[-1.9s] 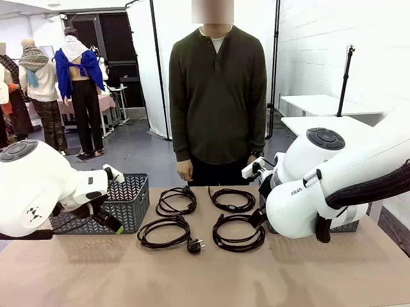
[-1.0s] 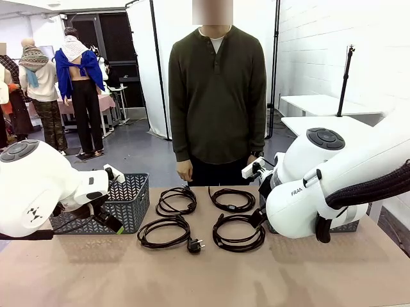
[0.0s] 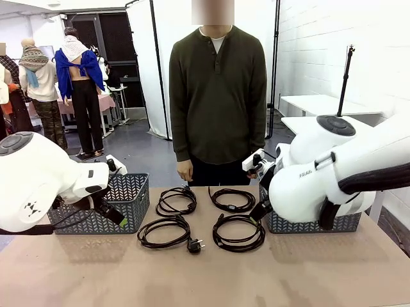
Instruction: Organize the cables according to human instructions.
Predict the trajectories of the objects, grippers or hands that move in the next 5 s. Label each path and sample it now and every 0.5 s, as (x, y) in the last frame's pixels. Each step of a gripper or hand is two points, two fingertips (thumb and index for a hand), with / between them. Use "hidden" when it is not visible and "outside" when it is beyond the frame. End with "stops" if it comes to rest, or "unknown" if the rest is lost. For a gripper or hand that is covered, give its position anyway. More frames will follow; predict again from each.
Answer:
hand on the left: (191, 177)/(190, 181) (191, 177)/(190, 181) (191, 177)/(190, 181) (192, 177)/(190, 181) (197, 176)/(196, 180) (206, 174)/(204, 178) (207, 174)/(205, 178) (198, 175)/(196, 179) (194, 177)/(193, 182) (188, 177)/(187, 181) (188, 177)/(188, 181)
hand on the right: (249, 173)/(249, 178) (249, 173)/(249, 177) (249, 173)/(249, 177) (250, 173)/(249, 177) (279, 168)/(288, 171) (284, 167)/(298, 168) (283, 169)/(299, 169) (283, 168)/(297, 169) (281, 165)/(295, 169) (284, 167)/(297, 169) (284, 167)/(297, 170)
robot's left gripper: (123, 223)/(106, 209) (119, 214)/(106, 198) (104, 200)/(97, 183) stops
robot's right gripper: (274, 205)/(254, 220) (279, 190)/(265, 206) (283, 180)/(274, 195) (283, 181)/(276, 195) (285, 180)/(277, 195) (285, 181)/(277, 195) (285, 181)/(277, 195) (285, 181)/(277, 195) (277, 181)/(266, 195) (253, 185)/(233, 189) (242, 188)/(217, 192)

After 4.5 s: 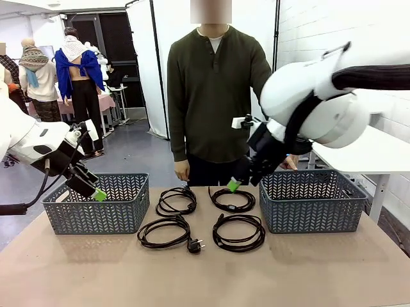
robot's right gripper: (253, 185)/(233, 189) (242, 188)/(217, 192) (241, 192)/(216, 196) (241, 192)/(215, 196) (239, 198)/(212, 199) (241, 206)/(213, 208) (235, 213)/(208, 214) (233, 221)/(206, 221) (234, 220)/(207, 221) (236, 222)/(209, 222) (234, 223)/(208, 223)

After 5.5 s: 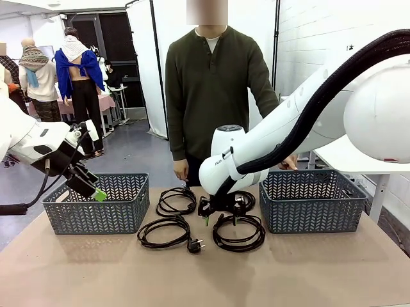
coiled black cable: (239, 233) (239, 233) (239, 233) (240, 233) (240, 232) (237, 229) (232, 220) (235, 199) (244, 182) (249, 173) (265, 168)
hand on the right: (284, 168)/(297, 170) (284, 168)/(297, 170) (284, 168)/(297, 170) (284, 168)/(297, 170) (284, 168)/(297, 170) (282, 168)/(295, 168) (270, 169)/(279, 169) (254, 171)/(256, 175) (251, 171)/(252, 175) stops
robot's right gripper: (233, 225)/(207, 224) (235, 228)/(209, 227) (237, 231)/(211, 230) (236, 233)/(211, 232) (224, 233)/(213, 233) (215, 233)/(212, 233) (208, 223)/(205, 223) (211, 209)/(208, 210) (241, 189)/(240, 191) (244, 187)/(243, 189) (248, 185)/(247, 187)

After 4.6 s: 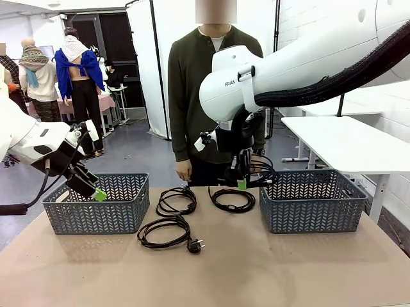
coiled black cable: (250, 171) (269, 167) (288, 162) (298, 161) (302, 162) (307, 168) (311, 191) (312, 209) (311, 214) stops
robot's right gripper: (244, 187)/(243, 189) (254, 183)/(252, 185) (287, 175)/(287, 177) (306, 175)/(305, 177) (306, 175)/(307, 177) (309, 177)/(309, 179) (307, 178)/(308, 180) (307, 174)/(309, 183) (308, 164)/(310, 177) stops

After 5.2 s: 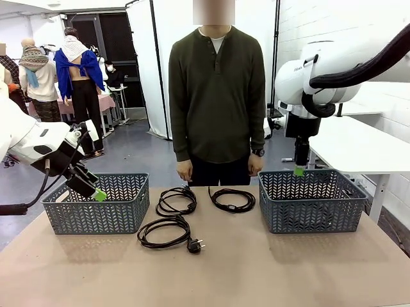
hand on the left: (191, 177)/(190, 181) (191, 177)/(190, 181) (191, 177)/(190, 181) (191, 176)/(191, 181) (193, 176)/(192, 181) (197, 175)/(196, 180) (204, 174)/(203, 178) (203, 175)/(202, 180) (201, 177)/(199, 182) (193, 178)/(192, 182) (189, 177)/(189, 182)
hand on the right: (250, 172)/(249, 176) (250, 172)/(249, 176) (250, 172)/(250, 176) (254, 172)/(255, 175) (275, 169)/(284, 171) (288, 168)/(301, 169) stops
robot's right gripper: (298, 162)/(298, 175) (281, 171)/(272, 185) (261, 184)/(249, 199) (259, 186)/(248, 201) (260, 186)/(248, 201) (260, 186)/(248, 201) (260, 186)/(248, 201) (260, 186)/(248, 201) (259, 185)/(247, 199) (245, 172)/(231, 182) (234, 171)/(218, 179)

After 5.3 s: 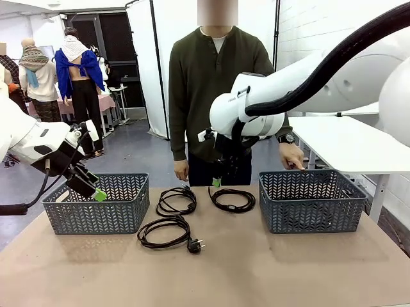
robot's right gripper: (231, 175)/(216, 185) (230, 179)/(215, 188) (230, 179)/(214, 188) (227, 184)/(212, 192) (227, 188)/(212, 197) (227, 189)/(212, 198) (227, 189)/(212, 198) (227, 194)/(212, 202) (227, 195)/(212, 204) stops

